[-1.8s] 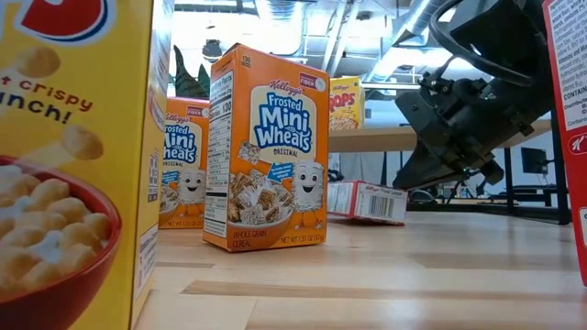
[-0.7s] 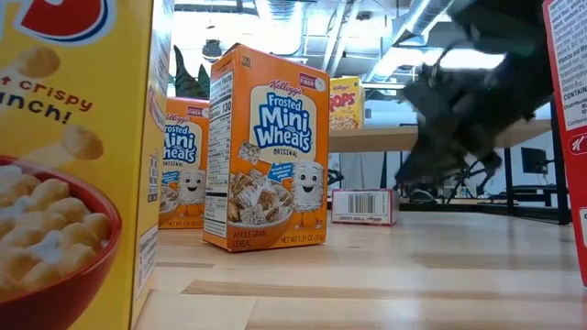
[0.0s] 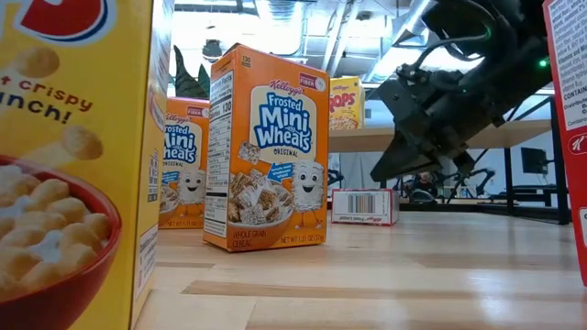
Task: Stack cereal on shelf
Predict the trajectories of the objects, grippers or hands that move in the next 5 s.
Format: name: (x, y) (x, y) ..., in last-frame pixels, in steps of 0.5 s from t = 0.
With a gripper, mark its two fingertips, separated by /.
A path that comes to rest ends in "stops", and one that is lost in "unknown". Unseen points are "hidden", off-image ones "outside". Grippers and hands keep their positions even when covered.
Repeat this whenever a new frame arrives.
red Froot Loops cereal box: (365, 207) (369, 206) (376, 200) (394, 198) (396, 204) (396, 206) (398, 207) (394, 207) (387, 206) (380, 207) (373, 207)
robot's right gripper: (369, 177)/(370, 178) (389, 192)/(390, 192) (402, 197)/(403, 197) (416, 211)/(416, 211) (401, 186)/(402, 186) (390, 177)/(390, 177) (396, 180)/(396, 180) (383, 170)/(383, 171) (387, 192)/(387, 192) (404, 216)/(404, 216) (388, 188)/(388, 189)

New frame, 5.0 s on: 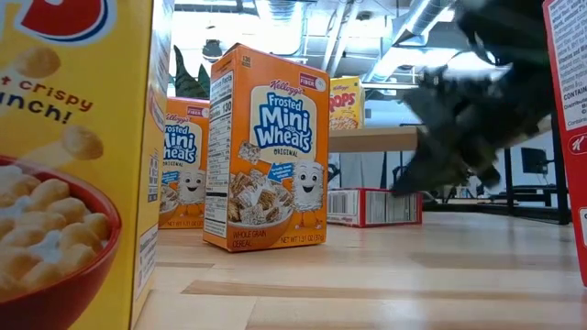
robot's right gripper: (388, 188)/(388, 189) outside outside outside outside outside outside outside outside outside outside

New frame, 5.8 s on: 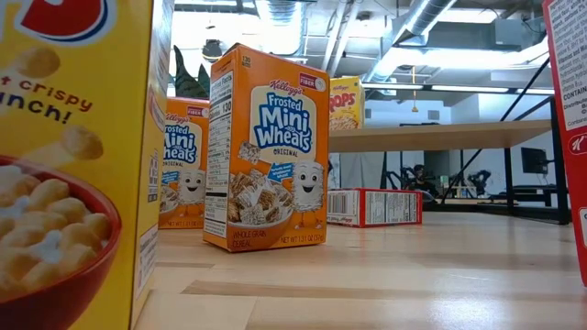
red Froot Loops cereal box: hidden hidden (561, 98) (437, 70) (411, 74) (404, 88) (398, 100) stops
robot's right gripper: outside outside (579, 34)/(579, 34) (439, 30)/(439, 30) (413, 48)/(413, 48) (404, 63)/(404, 63) (394, 85)/(394, 85) (393, 86)/(392, 86) (390, 87)/(388, 85) (390, 88)/(386, 83) (383, 63)/(384, 60)

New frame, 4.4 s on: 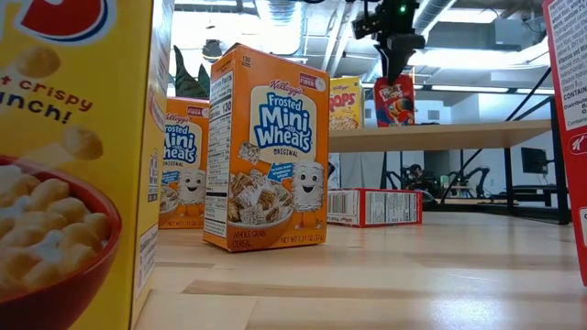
red Froot Loops cereal box: (373, 207) (373, 207) (373, 207) (373, 207) (373, 207) (373, 207) (383, 202) (397, 193) stops
robot's left gripper: (134, 48)/(145, 17) (134, 48)/(144, 17) (134, 48)/(144, 17) (133, 49)/(144, 18) (132, 52)/(143, 20) (128, 61)/(140, 31) stops
robot's right gripper: (390, 88)/(386, 84) (383, 69)/(382, 64) (399, 38)/(403, 46) (422, 4)/(418, 25) (389, 104)/(373, 114) (368, 159)/(366, 160) (397, 195)/(396, 195) (430, 199)/(427, 199) (458, 81)/(441, 94) (442, 159)/(411, 163) (436, 171)/(401, 173)

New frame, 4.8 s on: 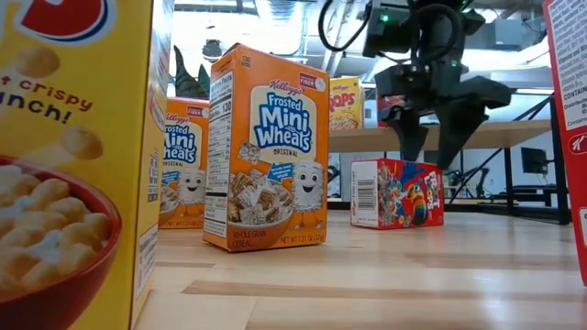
red Froot Loops cereal box: (397, 193) (397, 193) (400, 193) (401, 165) (394, 117) (380, 71) (380, 48) (403, 59) (425, 69) (442, 87) (449, 92)
robot's right gripper: (440, 172)/(406, 173) (451, 187)/(412, 190) (450, 187)/(417, 190) (441, 175)/(427, 177) (441, 88)/(429, 91) (406, 58)/(396, 53) (400, 40)/(387, 31) (415, 32)/(403, 22) (450, 53)/(435, 42) (468, 72)/(452, 63) (471, 77)/(451, 68)

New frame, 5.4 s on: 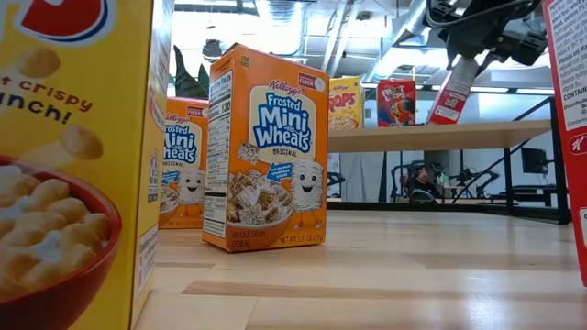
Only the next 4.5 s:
red Froot Loops cereal box: (452, 93) (448, 92) (441, 93) (440, 93) (438, 93) stops
robot's right gripper: (473, 78)/(448, 68) (469, 76)/(445, 63) (468, 75)/(446, 61) (463, 70)/(446, 53) (474, 51)/(467, 38) (481, 8)/(485, 10) (469, 32)/(465, 32) (456, 78)/(453, 73) (448, 81)/(448, 80) (448, 83)/(446, 83)

